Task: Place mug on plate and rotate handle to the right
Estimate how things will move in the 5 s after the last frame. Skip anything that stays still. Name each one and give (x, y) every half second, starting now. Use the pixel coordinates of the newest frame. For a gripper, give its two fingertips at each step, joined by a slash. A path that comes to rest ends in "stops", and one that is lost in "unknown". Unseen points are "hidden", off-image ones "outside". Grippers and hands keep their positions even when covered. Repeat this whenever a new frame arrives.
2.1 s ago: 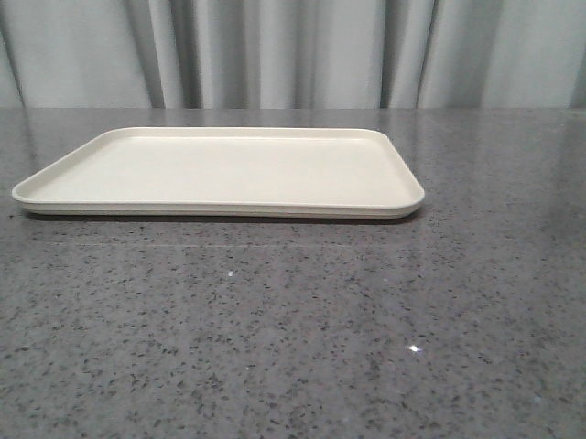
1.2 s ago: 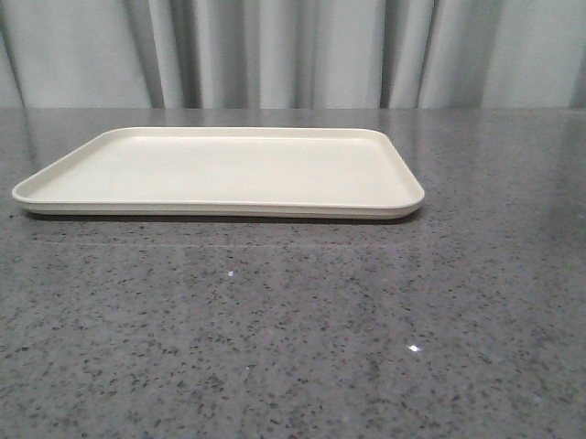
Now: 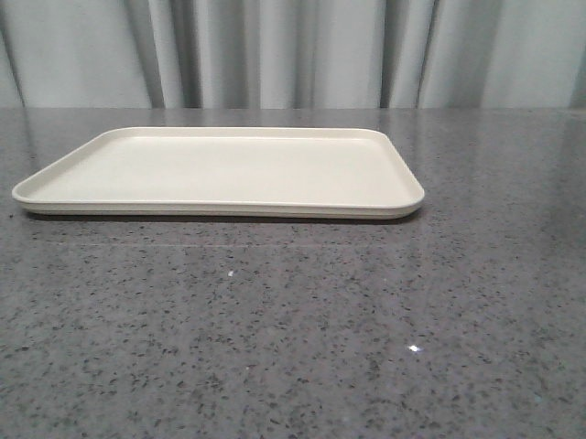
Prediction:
white smiley mug with black handle: hidden hidden hidden hidden hidden (213, 118) (214, 122) (231, 131) stops
left gripper: outside outside outside outside outside (174, 99)/(184, 97) (176, 104)/(186, 102) (192, 112)/(202, 111) (192, 112)/(202, 111) (190, 114)/(200, 112) (182, 120)/(206, 114)

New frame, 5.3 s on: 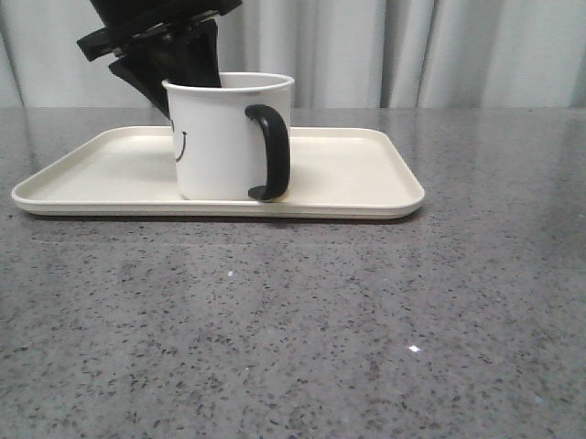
white smiley mug with black handle: (231, 136) (232, 136) (233, 135) (233, 135) (233, 135) (233, 135) (233, 135) (233, 135) (233, 135) (233, 135) (245, 135)
left gripper: (178, 123)/(211, 115) (165, 43)/(198, 45) (157, 0)/(191, 6) outside outside outside outside outside outside outside outside
right gripper: outside outside outside outside outside outside outside (238, 17)/(277, 21) (237, 58)/(277, 59) (236, 85)/(277, 88) (246, 87)/(269, 88)

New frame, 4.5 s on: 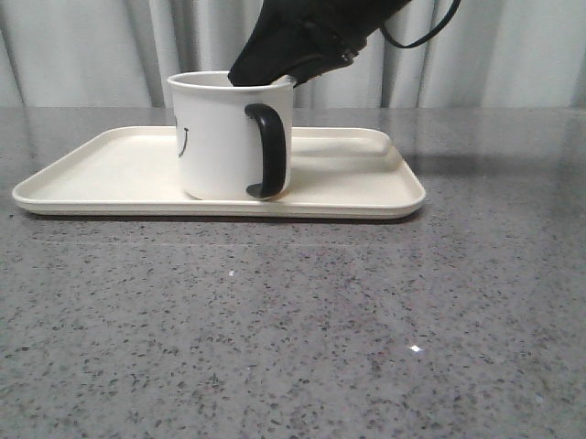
white smiley mug with black handle: (233, 135) (245, 135) (249, 119) (256, 58) (270, 12) (260, 47) (248, 94) (234, 97) (227, 112) (229, 123) (228, 126)
right gripper: (236, 85)/(277, 88) (246, 87)/(269, 88) (248, 69)/(260, 69) (243, 40)/(254, 40) outside outside (216, 50)/(222, 45) (202, 52)/(208, 48) (194, 68)/(200, 63) (196, 81)/(202, 75) (196, 86)/(202, 79)

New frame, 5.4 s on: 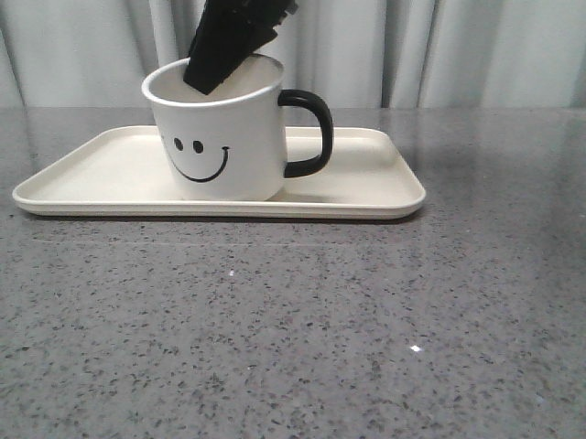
white smiley mug with black handle: (226, 128) (227, 129) (225, 129) (219, 130) (216, 132) (220, 133) (211, 137) stops
right gripper: (195, 88)/(201, 80) (199, 89)/(205, 82) (197, 89)/(203, 82) (191, 89)/(198, 82) (188, 90)/(195, 83) (185, 96)/(188, 76) (176, 46)/(184, 36) outside outside outside outside

